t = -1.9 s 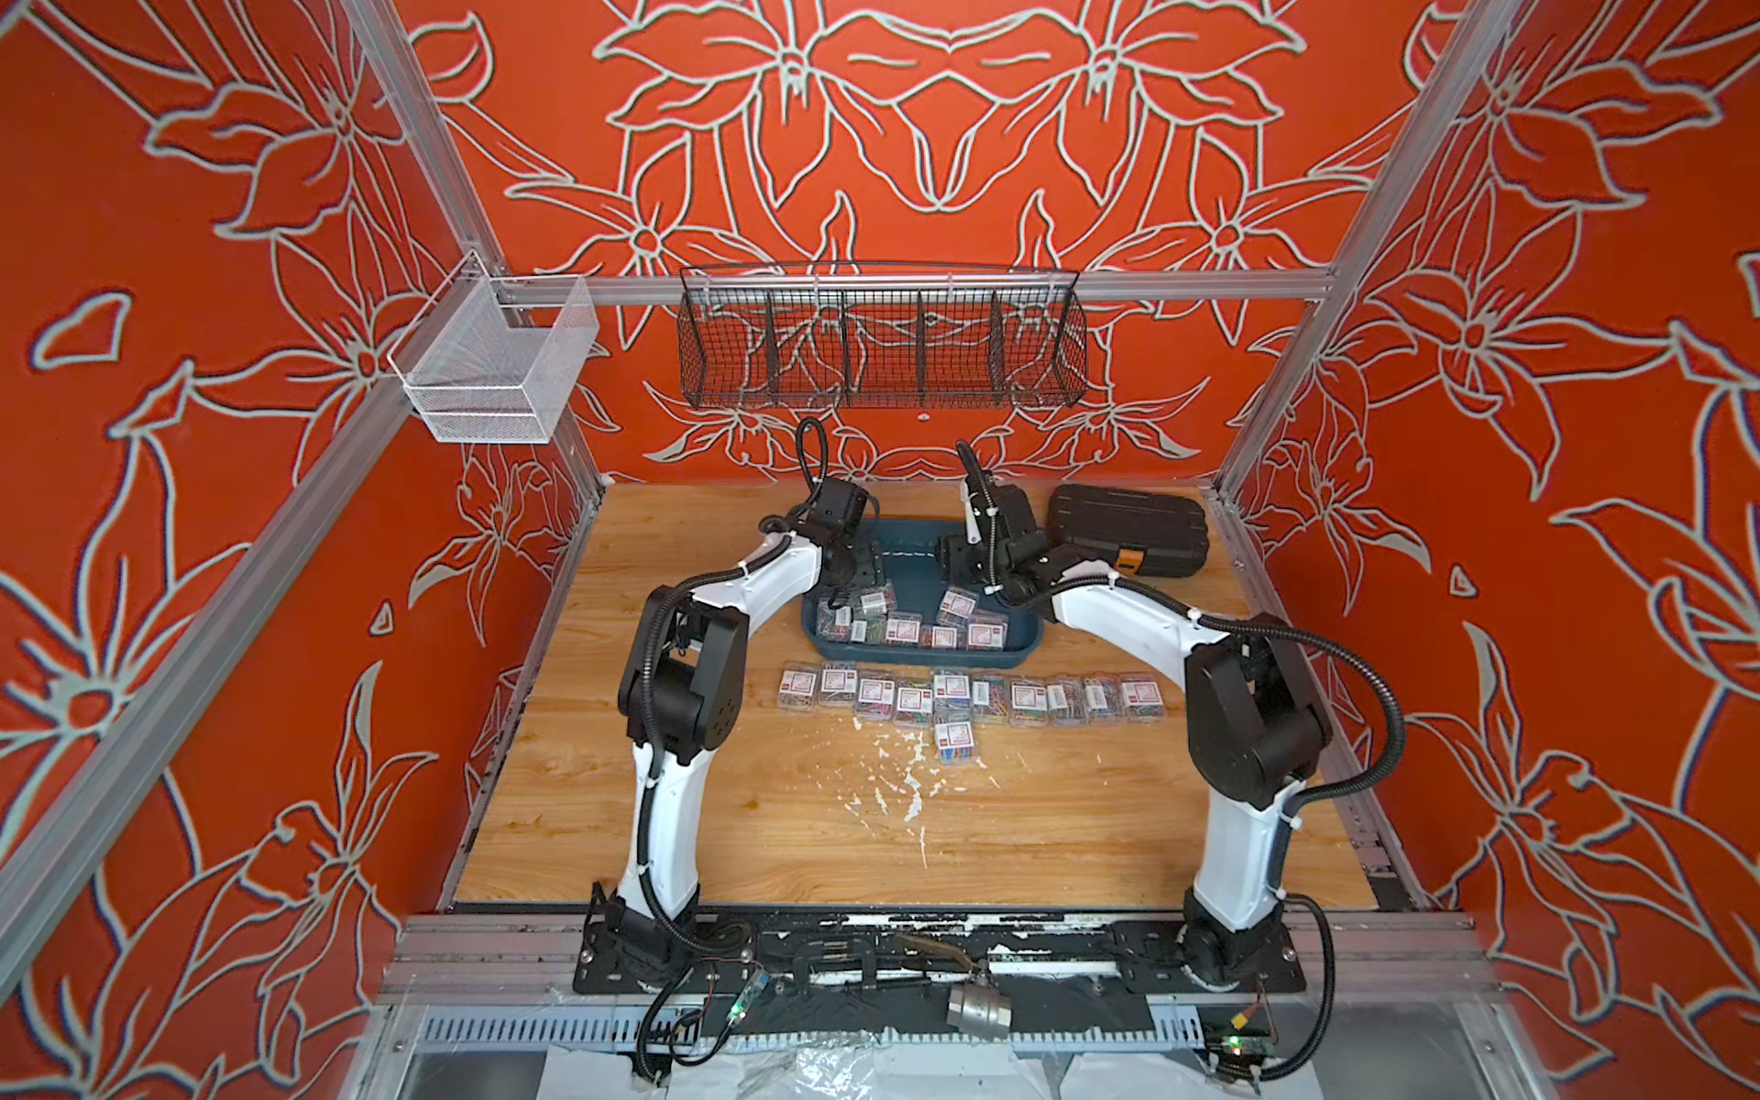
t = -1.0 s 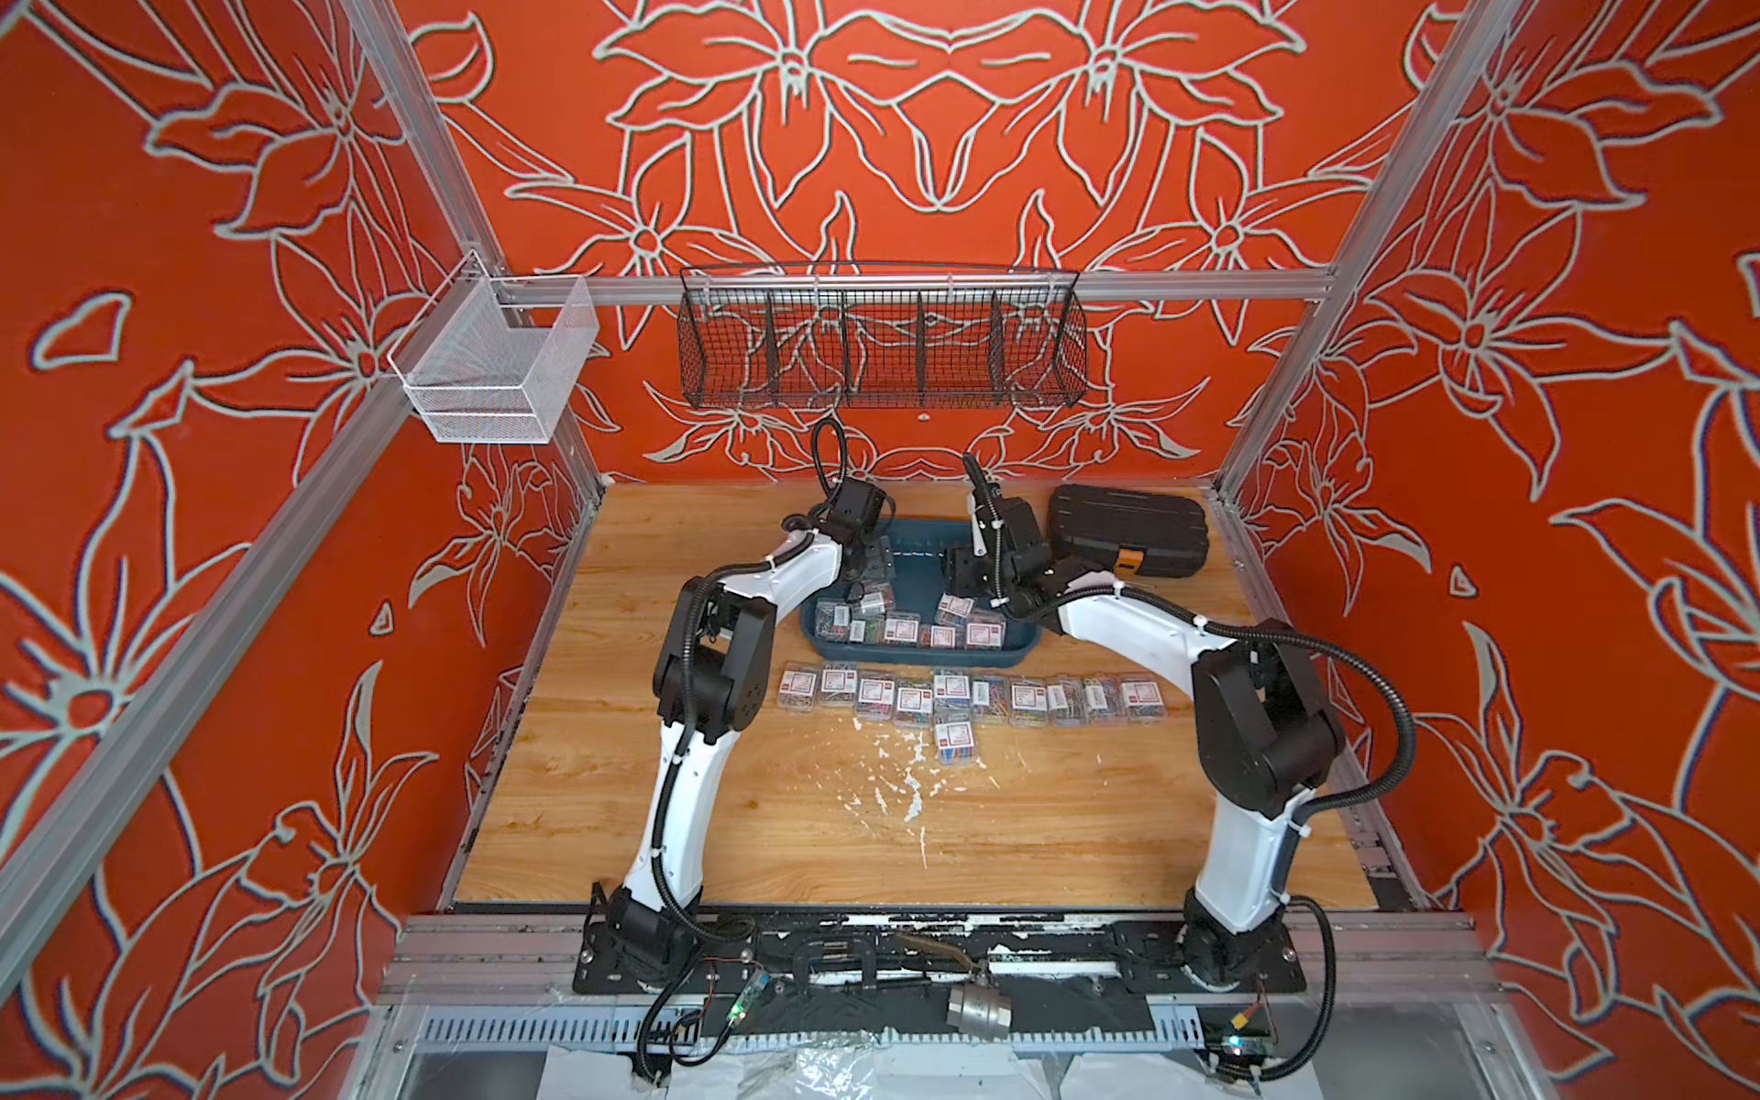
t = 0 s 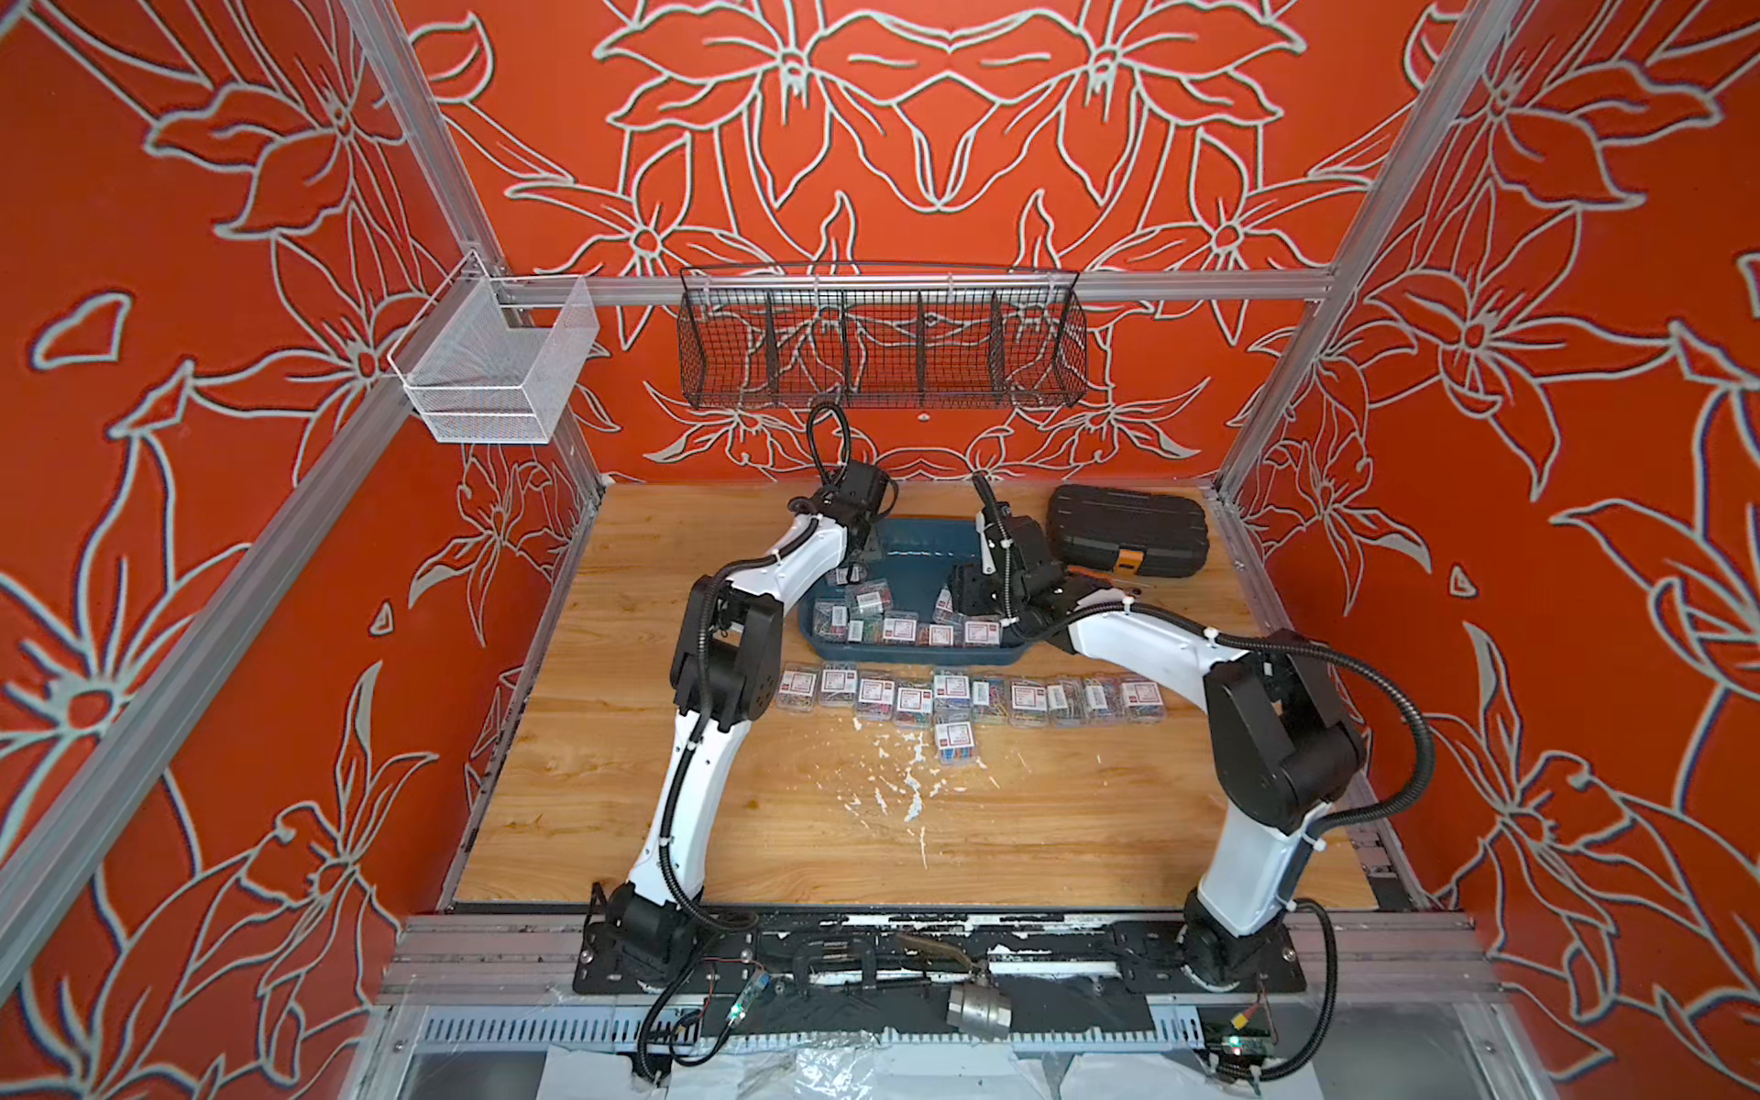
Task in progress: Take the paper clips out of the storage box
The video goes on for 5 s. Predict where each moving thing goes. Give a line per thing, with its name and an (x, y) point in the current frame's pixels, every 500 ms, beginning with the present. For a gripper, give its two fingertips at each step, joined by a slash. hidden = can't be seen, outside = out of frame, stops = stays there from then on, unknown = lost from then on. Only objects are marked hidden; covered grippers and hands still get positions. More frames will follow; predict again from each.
clear paper clip box: (844, 575) (841, 564) (806, 660) (762, 764) (767, 800) (795, 791) (823, 780) (833, 770) (834, 771) (850, 778) (872, 772)
left gripper: (833, 572)/(861, 572) (828, 575)/(853, 553) (792, 674)/(814, 641) (748, 781)/(770, 742) (751, 819)/(775, 778) (774, 813)/(794, 767) (797, 805)/(818, 752) (796, 797)/(830, 736) (821, 755)/(862, 717) (836, 783)/(882, 740) (858, 780)/(905, 736)
right gripper: (957, 605)/(957, 569) (987, 624)/(985, 588) (1017, 638)/(1015, 597) (1048, 660)/(1045, 616) (1064, 687)/(1067, 643) stops

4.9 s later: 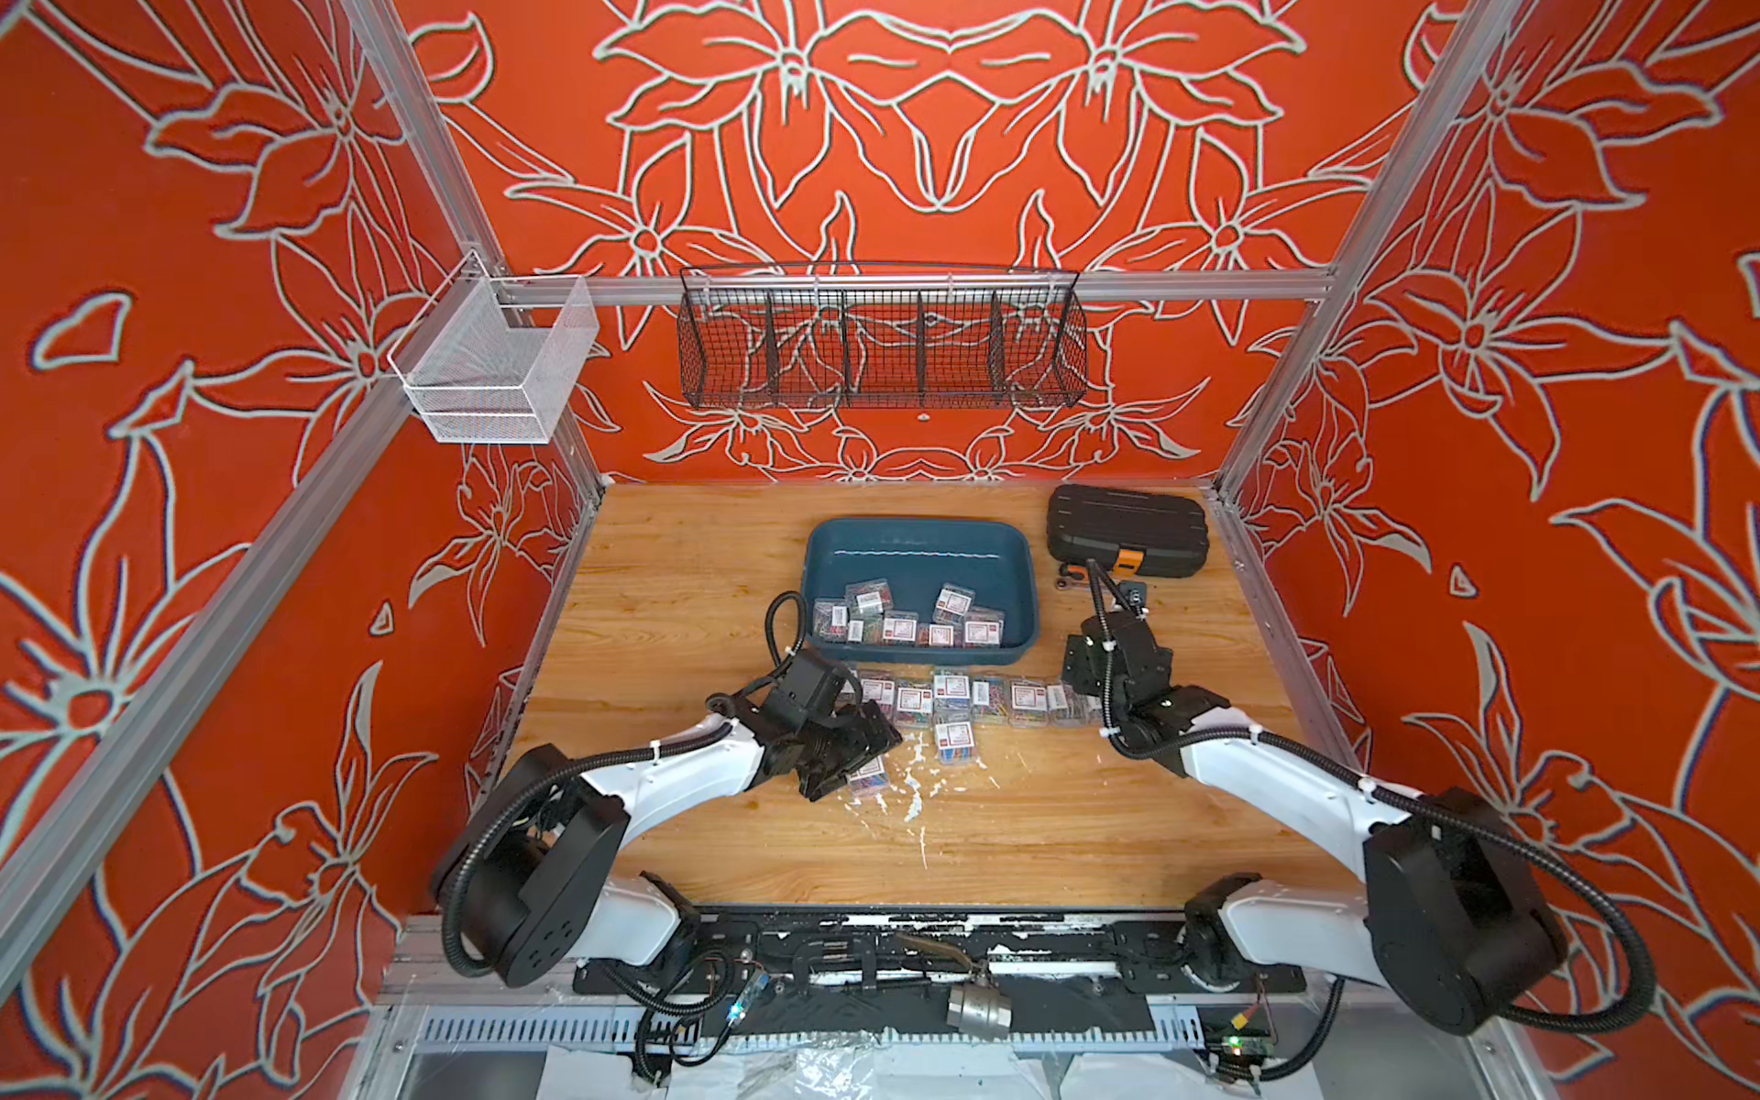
clear paper clip box: (866, 775) (896, 757) (911, 754) stops
left gripper: (853, 784)/(899, 740) (880, 765)/(927, 719) (891, 764)/(930, 720) (896, 765)/(931, 725) (900, 766)/(934, 729) (903, 767)/(937, 733) (861, 729)/(877, 687) (804, 701)/(798, 654) (777, 722)/(767, 677) (762, 733)/(749, 689) (762, 731)/(748, 687)
right gripper: (1070, 682)/(1073, 641) (1067, 680)/(1070, 638) (1063, 674)/(1066, 632) (1052, 664)/(1054, 624) (1037, 653)/(1038, 614) (1021, 642)/(1021, 604) (975, 619)/(991, 597) (931, 603)/(966, 601) (922, 600)/(957, 602) (913, 593)/(949, 597) (908, 586)/(944, 592)

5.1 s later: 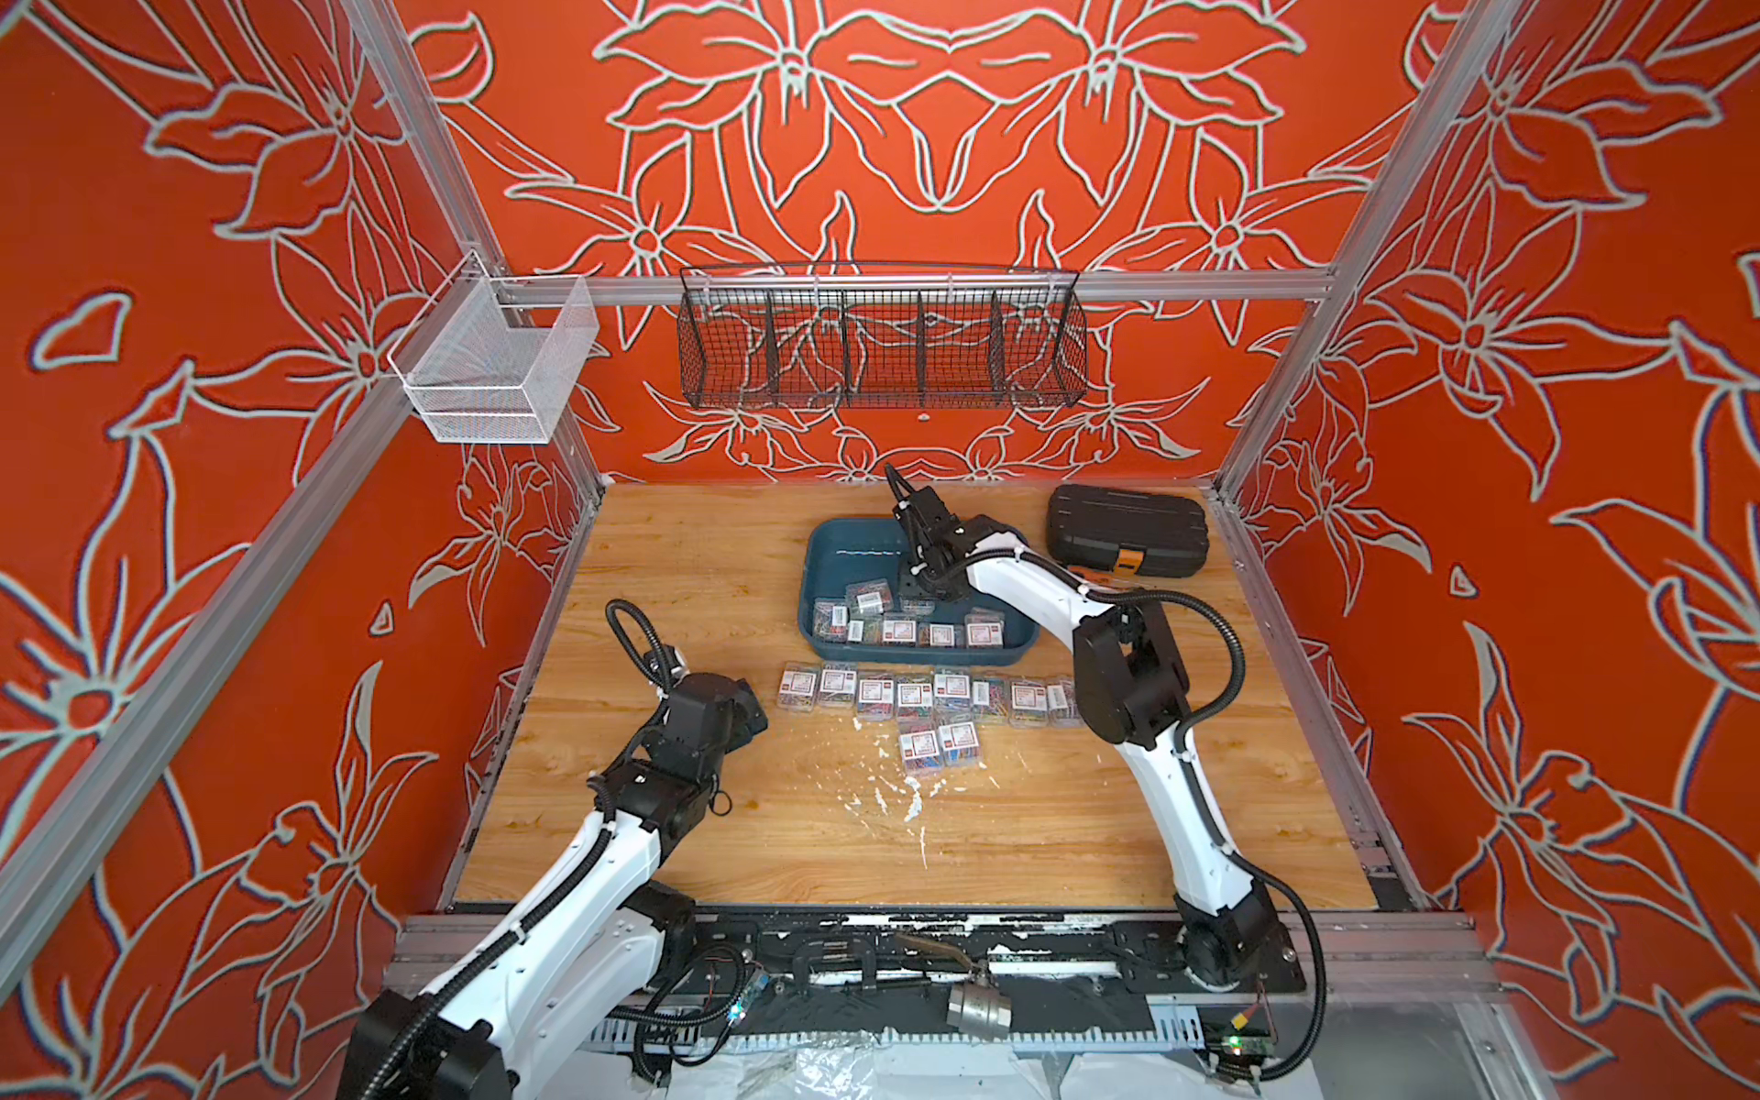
clear paper clip box: (919, 597) (916, 595) (915, 596) (922, 589) (979, 577) hidden hidden hidden hidden (990, 745) (987, 745)
right gripper: (907, 586)/(943, 591) (912, 574)/(948, 581) (898, 590)/(934, 596) (906, 582)/(939, 594) (967, 565)/(986, 594) (1010, 678)/(1020, 717) (987, 709)/(995, 750) (990, 722)/(1000, 765) (991, 730)/(1001, 774) (983, 723)/(987, 767) (979, 723)/(982, 767)

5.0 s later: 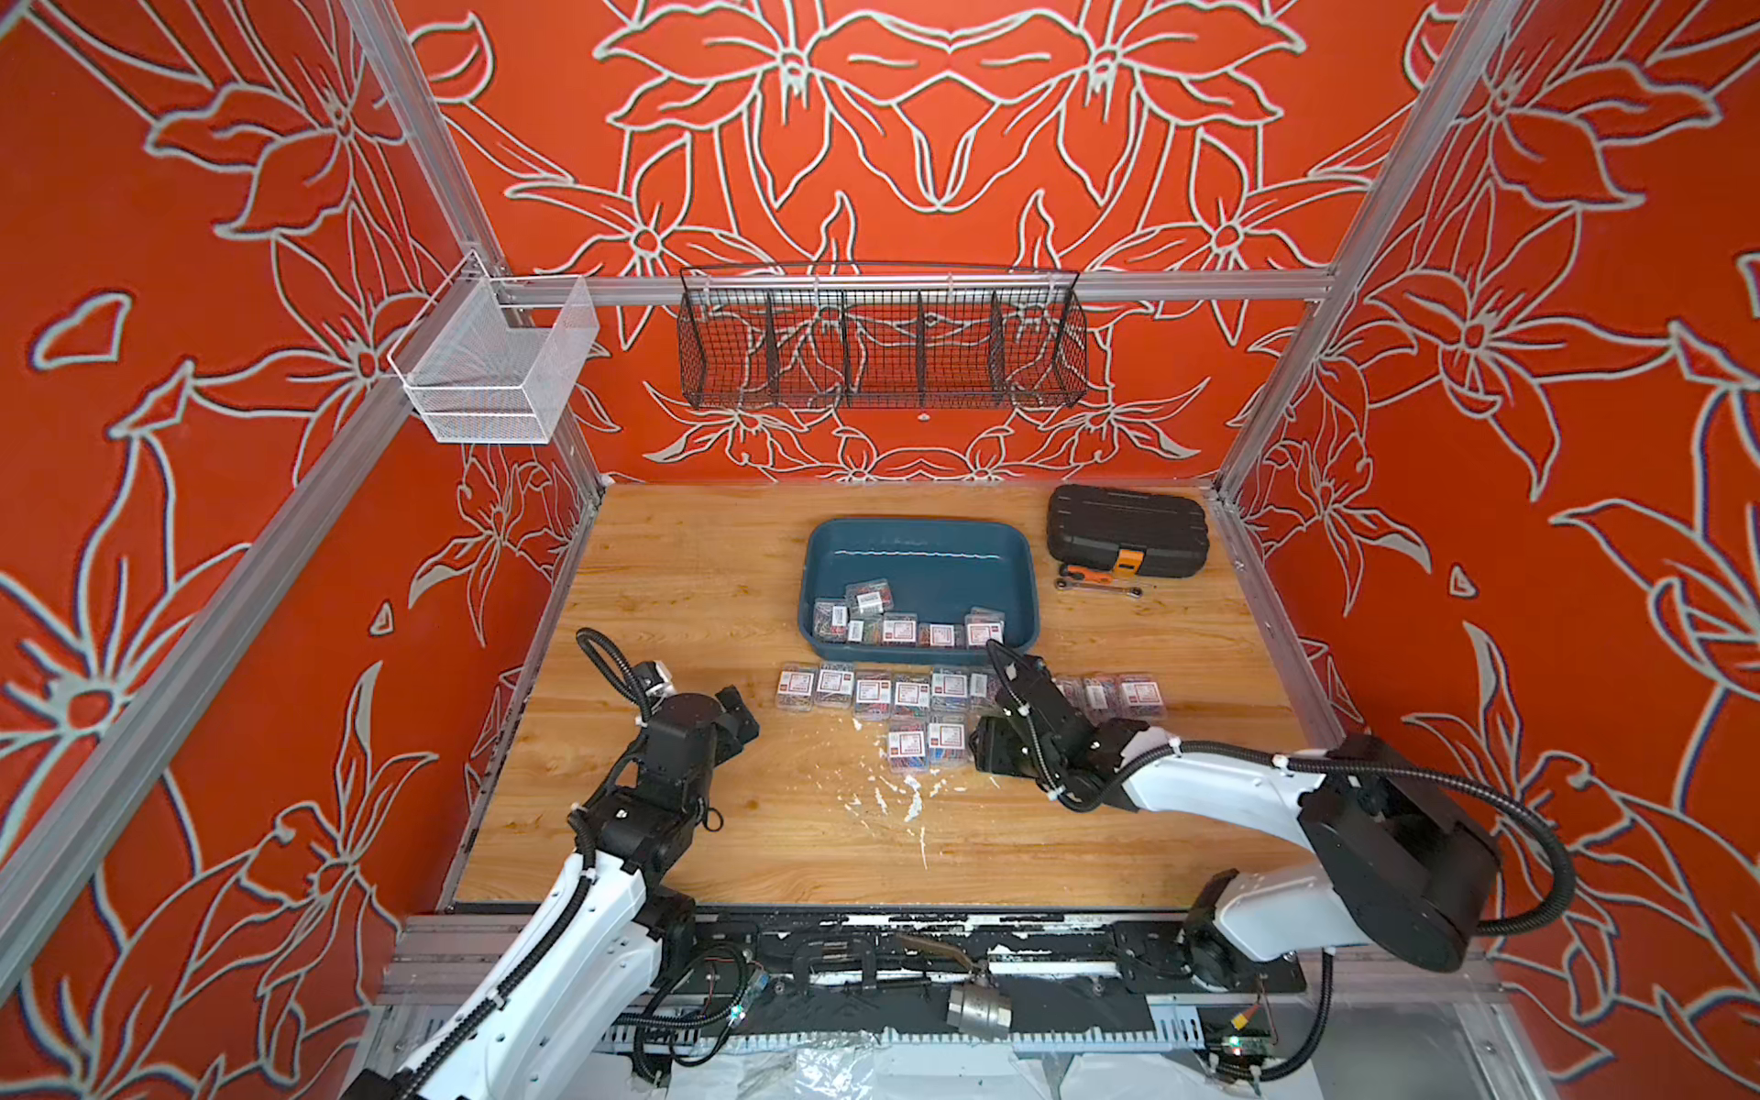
clear paper clip box: (982, 632) (982, 632) hidden hidden hidden hidden (1026, 652) (1036, 694) (1027, 731) (1021, 746) (1016, 749)
right gripper: (979, 723)/(982, 767) (973, 723)/(976, 767) (973, 621)/(979, 663) (954, 627)/(985, 649) (954, 624)/(987, 643) (951, 621)/(985, 641) (999, 629)/(1018, 662) (1025, 673)/(1032, 713) (1016, 705)/(1020, 748) (1010, 718)/(1012, 762) (1005, 717)/(1008, 761)

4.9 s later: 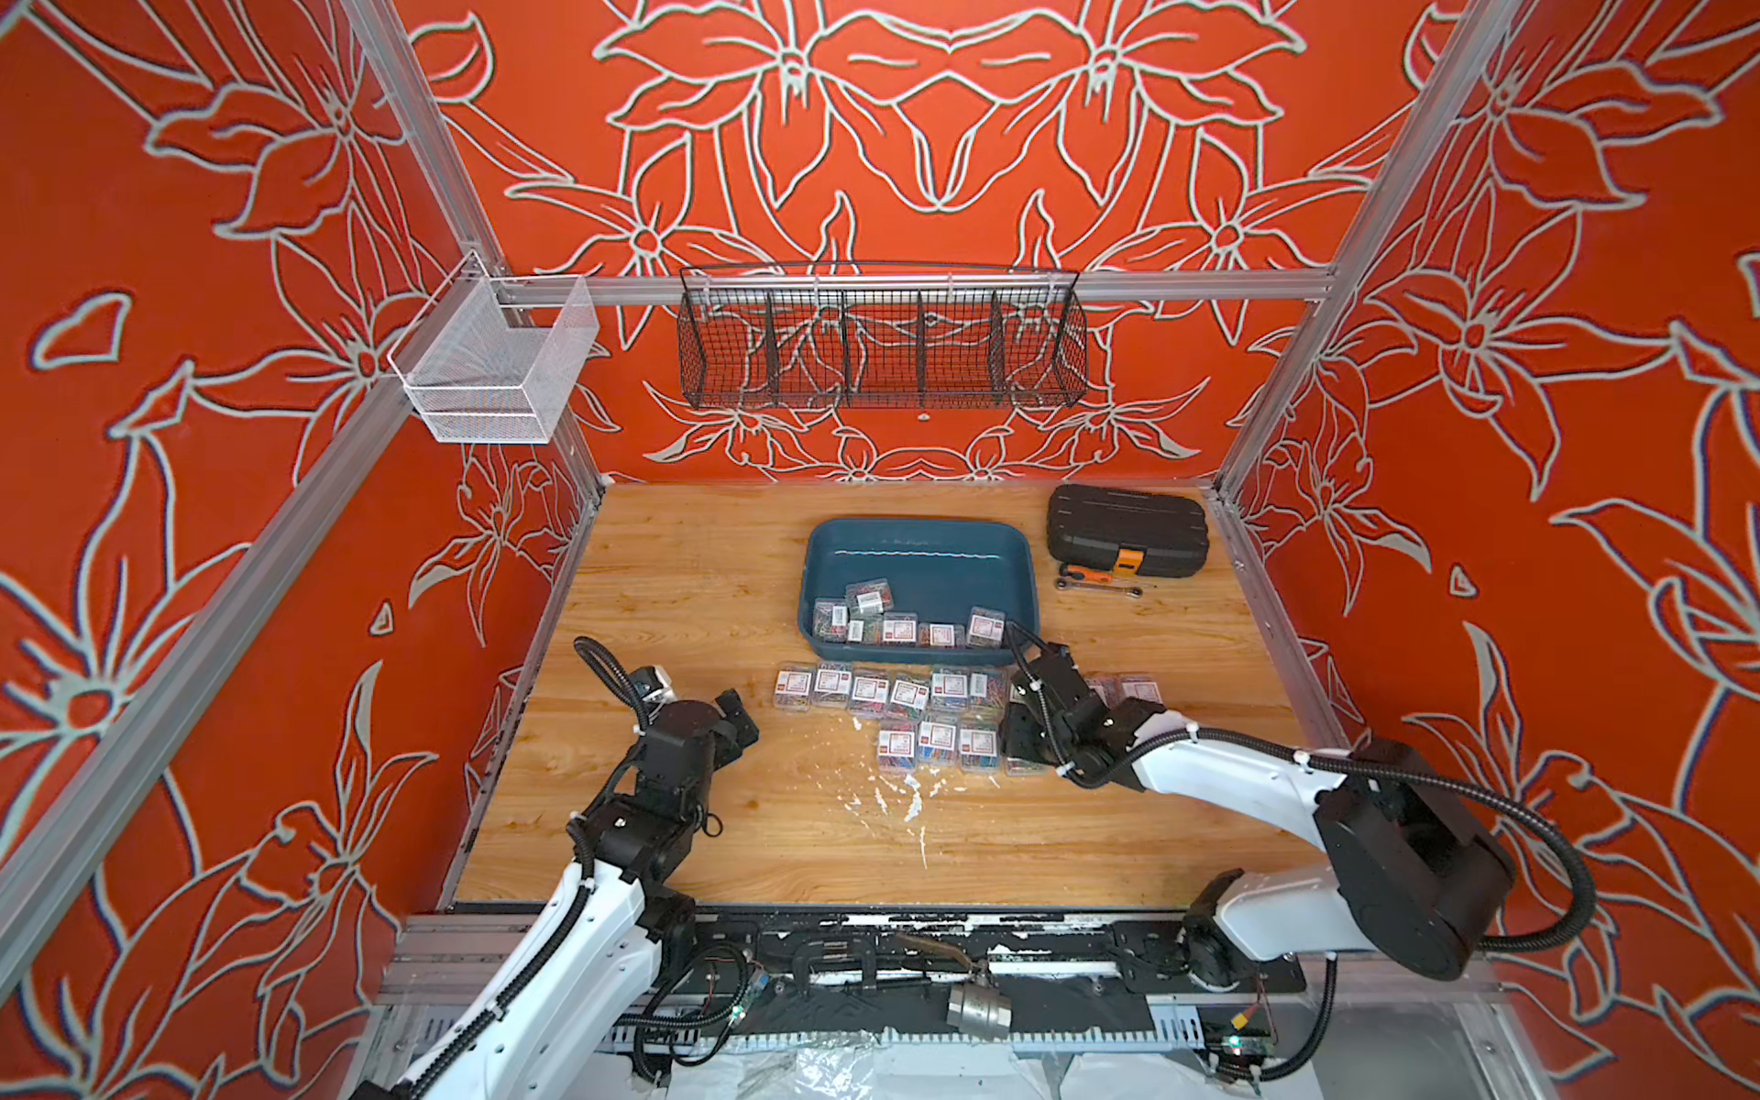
clear paper clip box: (872, 599) (872, 599) (872, 599) (872, 599) (872, 599) (873, 599) (875, 599) hidden hidden hidden (1075, 775)
left gripper: (756, 737)/(731, 690) (770, 740)/(756, 693) (819, 641)/(822, 597) (842, 625)/(862, 601) (865, 608)/(902, 604) (866, 600)/(906, 599) (866, 596)/(905, 593) (908, 613)/(945, 602) (997, 690)/(1030, 665) (1059, 786)/(1097, 760) (1061, 797)/(1103, 777)
right gripper: (1007, 718)/(1009, 762) (1001, 715)/(1004, 759) (1034, 652)/(1037, 696) (1059, 642)/(1061, 686) (1084, 632)/(1084, 676) (1089, 630)/(1089, 674) (1089, 630)/(1089, 674) (1103, 630)/(1101, 672) (1142, 634)/(1132, 672) (1169, 641)/(1150, 676) (1169, 641)/(1149, 676)

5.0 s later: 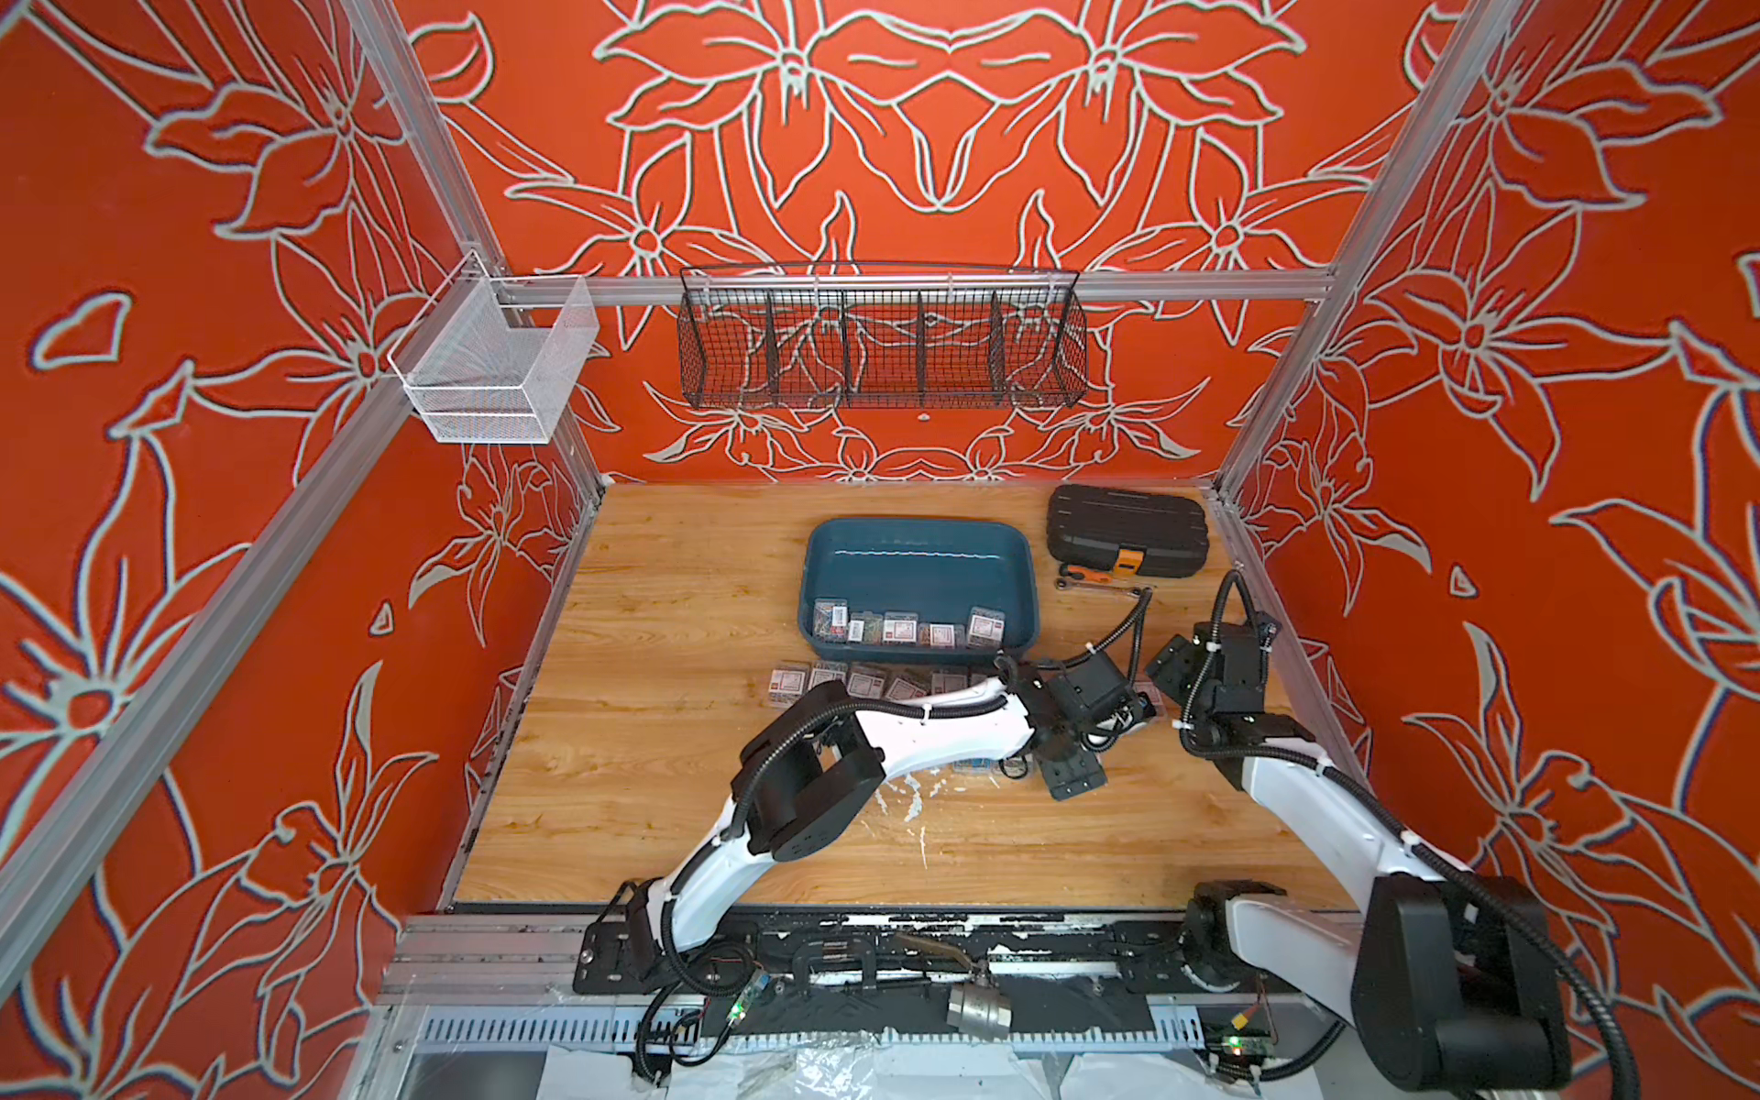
left gripper: (1061, 797)/(1103, 778) (1064, 797)/(1105, 778) (1085, 784)/(1118, 759) (1079, 777)/(1115, 760) (1073, 781)/(1109, 763) (1072, 771)/(1107, 747) (1015, 759)/(1041, 723) (889, 765)/(899, 717) (817, 766)/(820, 711) (788, 740)/(781, 695) (765, 718)/(756, 674)
right gripper: (1169, 641)/(1149, 676) (1169, 641)/(1149, 676) (1175, 641)/(1156, 676) (1178, 642)/(1159, 678) (1181, 647)/(1162, 682) (1174, 682)/(1154, 717) (1144, 723)/(1126, 756) (1104, 729)/(1088, 762) (1083, 730)/(1073, 763) (1083, 661)/(1080, 699) (988, 587)/(993, 626)

